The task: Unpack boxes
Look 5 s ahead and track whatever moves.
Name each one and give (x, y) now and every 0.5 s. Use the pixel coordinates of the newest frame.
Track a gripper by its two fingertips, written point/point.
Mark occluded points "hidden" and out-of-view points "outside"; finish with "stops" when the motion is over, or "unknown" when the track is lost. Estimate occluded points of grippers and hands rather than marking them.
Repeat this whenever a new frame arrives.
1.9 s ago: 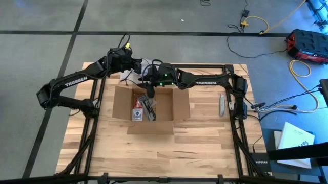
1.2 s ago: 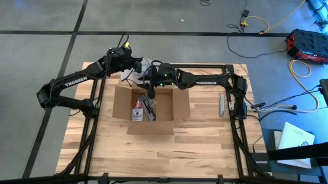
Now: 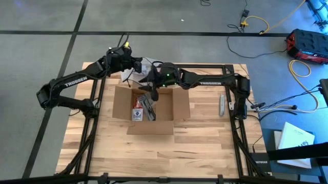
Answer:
robot's right gripper: (138, 88)/(138, 83) (144, 93)/(144, 87) (150, 101)/(150, 97) (150, 110)/(151, 105) (147, 108)/(152, 99) (146, 112)/(151, 103) (145, 113)/(150, 103) (146, 113)/(152, 104) (147, 113)/(153, 105) (148, 112)/(152, 109) (148, 108)/(148, 107)

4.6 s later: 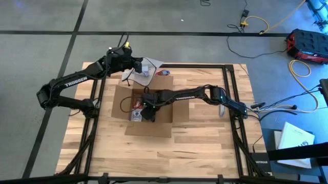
clear packet of long dark parts: (148, 109) (149, 106) (150, 103) (152, 101) (145, 97) (143, 95) (144, 90) (145, 85) (146, 79) (147, 78) (149, 76)
robot's left gripper: (143, 59)/(143, 59) (143, 59)/(143, 59) (143, 59)/(143, 59) (143, 59)/(143, 59) (143, 59)/(143, 59) (143, 59)/(143, 59) (143, 59)/(143, 59) (143, 59)/(143, 59) (144, 61)/(144, 61) (144, 64)/(144, 64) (146, 68)/(146, 68)
robot's right gripper: (149, 112)/(152, 109) (147, 107)/(148, 106) (148, 101)/(148, 101) (153, 101)/(154, 101) (148, 99)/(148, 99) (145, 98)/(145, 98) (144, 95)/(144, 95) (146, 89)/(146, 89) (147, 82)/(148, 82) (149, 79)/(150, 79) (153, 76)/(153, 76)

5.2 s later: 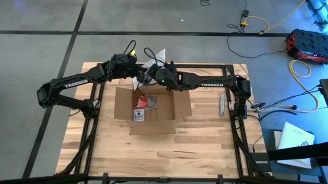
robot's right gripper: (154, 74)/(154, 74) (156, 71)/(157, 71) (155, 73)/(156, 73) (159, 71)/(159, 71) (160, 70)/(160, 70) (155, 71)/(158, 72) (146, 81)/(150, 80) (147, 93)/(150, 91) (148, 106)/(149, 103) (139, 111)/(143, 104) (138, 114)/(145, 112)

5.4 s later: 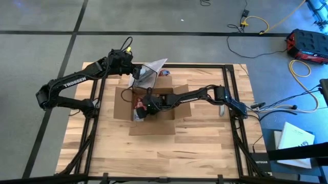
robot's right gripper: (139, 115)/(146, 113) (134, 113)/(140, 112) (132, 120)/(135, 113) (136, 107)/(140, 99) (138, 109)/(142, 101) (137, 103)/(141, 95) (137, 101)/(141, 93) (137, 103)/(140, 95) (138, 102)/(140, 98) (134, 104)/(135, 102) (139, 104)/(140, 103)

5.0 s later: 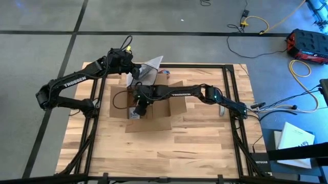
red snack packet: hidden (136, 104) (137, 98) hidden hidden hidden hidden hidden hidden (143, 81) (143, 81)
robot's left gripper: (141, 66)/(141, 66) (136, 60)/(136, 60) (136, 61)/(136, 61) (138, 65)/(138, 65) stops
robot's right gripper: (139, 104)/(140, 103) (138, 107)/(139, 106) (137, 99)/(138, 98) (137, 86)/(138, 85) (141, 78)/(141, 77) (140, 73)/(140, 72) (141, 73)/(142, 72) (140, 76)/(143, 68) (140, 87)/(143, 78) (145, 99)/(149, 91) (144, 103)/(149, 95)

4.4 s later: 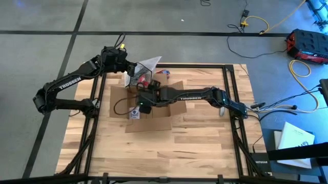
bagged coiled cable: hidden hidden hidden hidden hidden hidden hidden hidden hidden (136, 89) (135, 76)
robot's right gripper: (143, 97)/(147, 89) (144, 102)/(149, 94) (144, 105)/(149, 97) (142, 103)/(149, 97) (143, 102)/(150, 97) (144, 104)/(150, 98) (143, 104)/(149, 99) (146, 102)/(147, 101) (144, 104)/(144, 104) (142, 94)/(142, 94) (143, 77)/(143, 77)

